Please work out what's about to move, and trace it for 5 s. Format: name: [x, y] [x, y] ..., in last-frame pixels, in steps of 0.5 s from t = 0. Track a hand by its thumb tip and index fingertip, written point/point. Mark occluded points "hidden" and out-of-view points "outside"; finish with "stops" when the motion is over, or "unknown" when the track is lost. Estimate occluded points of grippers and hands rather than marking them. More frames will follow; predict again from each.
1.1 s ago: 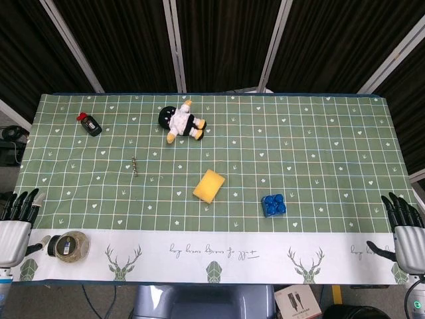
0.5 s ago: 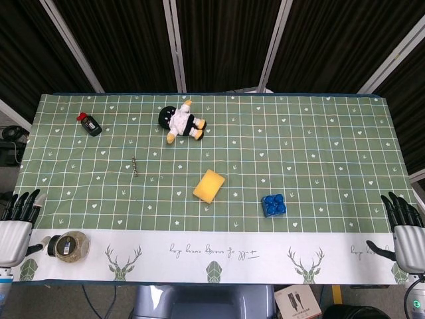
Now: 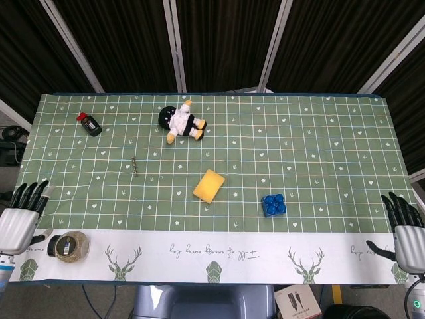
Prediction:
left robot hand: [46, 237]/[53, 187] [64, 195]/[77, 162] [92, 175]/[107, 150] [113, 169]/[127, 149] [125, 166]/[136, 146] [131, 166]/[140, 147] [133, 166]/[142, 150] [134, 166]/[141, 155] [135, 166]/[141, 154] [140, 165]/[151, 149] [149, 179]/[169, 169]
right robot hand: [367, 241]/[382, 195] [366, 240]/[383, 194] [369, 238]/[388, 193] [370, 238]/[391, 193] stops

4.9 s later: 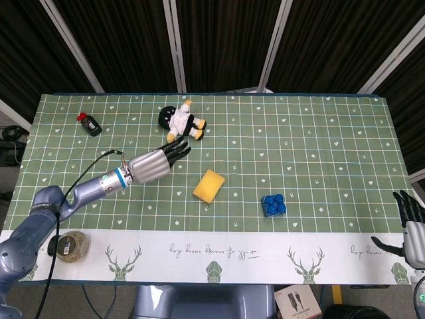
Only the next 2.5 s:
left robot hand: [150, 177]/[169, 166] [143, 189]/[166, 180] [140, 197]/[159, 191] [133, 196]/[153, 188] stops

